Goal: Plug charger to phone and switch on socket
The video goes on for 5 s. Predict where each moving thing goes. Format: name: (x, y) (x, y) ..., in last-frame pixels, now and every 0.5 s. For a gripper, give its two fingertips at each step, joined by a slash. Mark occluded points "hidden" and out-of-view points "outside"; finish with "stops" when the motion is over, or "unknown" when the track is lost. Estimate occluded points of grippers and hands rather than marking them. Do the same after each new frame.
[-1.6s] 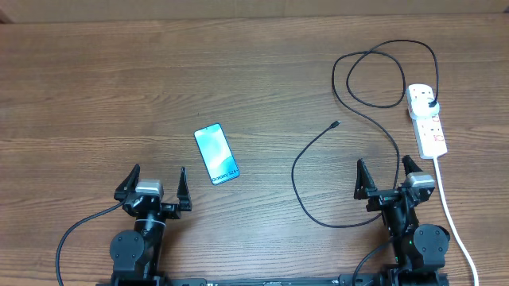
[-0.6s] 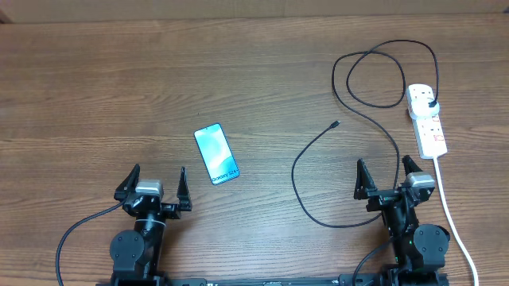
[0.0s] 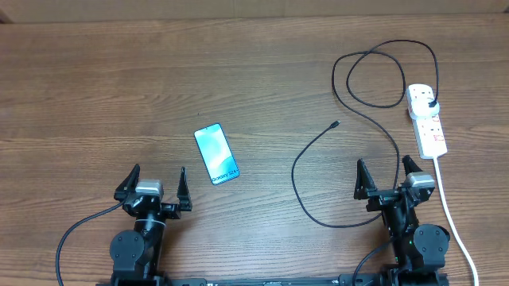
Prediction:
robot's left gripper: (139, 167)/(182, 169) (149, 166)/(191, 172) (151, 173)/(192, 179) (150, 172)/(192, 179) (150, 158)/(193, 164) (163, 123)/(205, 129) (198, 134)/(233, 138) (192, 134)/(232, 130) (189, 121)/(229, 112) (195, 136)/(231, 124) (201, 147)/(235, 134)

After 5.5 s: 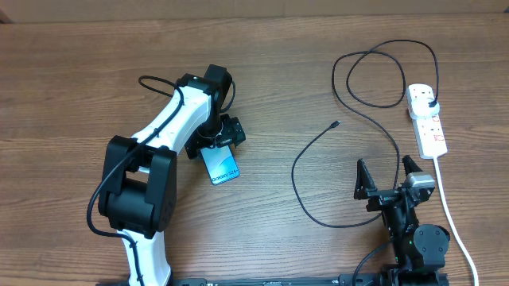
Galaxy phone with blue screen: (216, 153) (216, 153) (216, 153) (216, 154) (216, 155) (216, 156) (216, 158) (221, 152) (231, 155) (243, 161) (252, 161)
robot's left gripper: (201, 156)/(235, 144) (200, 161)/(234, 149) (200, 162)/(233, 150) (201, 162)/(231, 149) (202, 161)/(227, 150) (203, 160)/(227, 151) (203, 161)/(227, 150) (206, 156)/(231, 146) (220, 162)/(246, 152) (236, 167)/(260, 156) (242, 167)/(265, 154)
robot's right gripper: (362, 160)/(403, 156) (362, 160)/(403, 156) (362, 160)/(403, 156) (362, 160)/(403, 156) (362, 160)/(403, 156) (362, 160)/(403, 156) (362, 160)/(403, 156) (362, 160)/(403, 156) (362, 160)/(403, 156) (362, 160)/(403, 156) (354, 163)/(390, 157)

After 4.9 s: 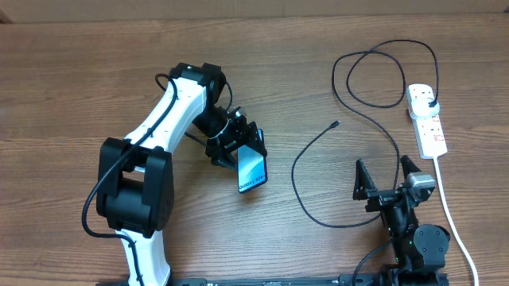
Galaxy phone with blue screen: (251, 161) (253, 161) (254, 160) (257, 157) (260, 154) (263, 151) stops
robot's left gripper: (241, 167)/(264, 154) (243, 167)/(266, 154) (245, 167)/(267, 153) (248, 164)/(270, 149) (249, 162)/(271, 146) (254, 158)/(275, 141) stops
robot's right gripper: (359, 161)/(399, 156) (346, 169)/(350, 172) (338, 176)/(343, 181) (345, 178)/(349, 185) (308, 154)/(331, 167) (264, 168)/(298, 180) (251, 162)/(279, 173) (249, 158)/(270, 167) (256, 146)/(271, 155) (256, 152)/(266, 157) (260, 154)/(265, 156)

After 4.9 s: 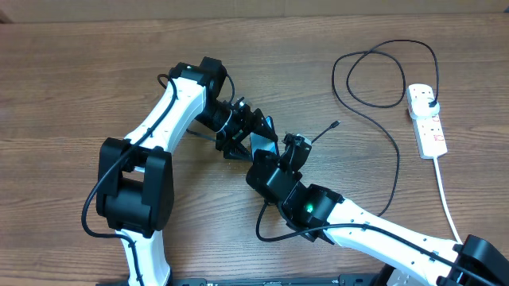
Galaxy phone with blue screen: (265, 148) (265, 148) (268, 147) (277, 145) (312, 150) (332, 152) (317, 151) (285, 155) (254, 160) (241, 161) (241, 161)
robot's left gripper: (255, 157)/(275, 139) (255, 157)/(276, 139) (253, 159)/(280, 135) (225, 157)/(248, 129) (180, 148)/(197, 124) (142, 156)/(174, 155) (179, 171)/(186, 148) (205, 176)/(201, 145) (227, 164)/(228, 133) (234, 157)/(235, 140) (235, 154)/(236, 144)
robot's right gripper: (260, 153)/(265, 156) (261, 154)/(264, 156) (262, 154)/(264, 156) (277, 150)/(277, 150) (303, 149)/(303, 149) (332, 158)/(332, 158) (305, 144)/(305, 144) (253, 152)/(253, 152) (244, 162)/(244, 162) (241, 165)/(241, 165) (239, 163)/(239, 163)

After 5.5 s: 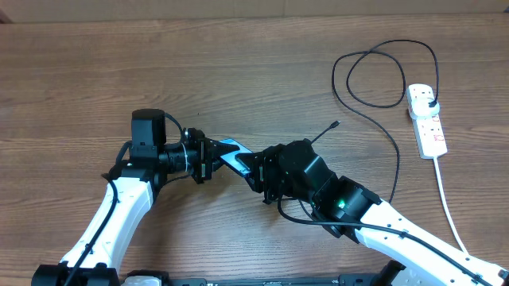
Galaxy phone with blue screen: (241, 160) (240, 165) (239, 169) (239, 171) (239, 171) (239, 171) (239, 169) (237, 155) (235, 137) (227, 136) (196, 132)
black charger cable: (367, 126) (367, 126) (367, 126) (367, 126) (367, 126) (367, 126) (367, 128) (367, 131) (365, 133) (360, 133) (360, 133)
robot's left gripper: (237, 150)/(237, 148) (234, 153)/(234, 151) (233, 162)/(234, 159) (233, 162)/(234, 159) (233, 162)/(234, 159) (233, 162)/(233, 159) (233, 161)/(233, 160) (232, 139)/(233, 139) (236, 121)/(236, 121) (227, 118)/(227, 118) (185, 116)/(185, 116)
robot's right gripper: (238, 158)/(239, 166) (264, 168)/(270, 189) (306, 139)/(322, 159) (319, 128)/(335, 144) (318, 128)/(331, 140) (316, 131)/(325, 138) (319, 140)/(319, 140) (310, 150)/(310, 150) (310, 190)/(310, 190) (293, 185)/(307, 183) (268, 176)/(284, 172)

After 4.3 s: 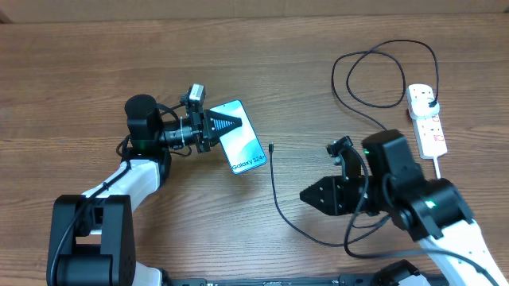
Galaxy phone with blue screen: (238, 137) (207, 133) (177, 130) (177, 130) (177, 130) (178, 130) (201, 132) (206, 134) (208, 135) (211, 136) (213, 137)
black charger cable: (360, 133) (360, 133) (360, 133) (360, 133) (360, 134) (355, 137) (348, 143) stops
robot's left gripper: (239, 122)/(239, 122) (198, 116)/(198, 116) (179, 117)/(179, 116) (179, 117)/(179, 117) (179, 117)/(179, 117) (179, 117)/(179, 117) (209, 118)/(208, 118) (209, 120)/(209, 120) (216, 123)/(216, 123) stops
robot's right gripper: (303, 195)/(308, 195) (274, 175)/(291, 172) (267, 172)/(281, 169) (270, 172)/(280, 171) (272, 177)/(272, 177) (265, 199)/(265, 199) (249, 229)/(249, 229) (246, 222)/(246, 222) (244, 219)/(244, 219) (245, 219)/(245, 219) (252, 220)/(252, 220)

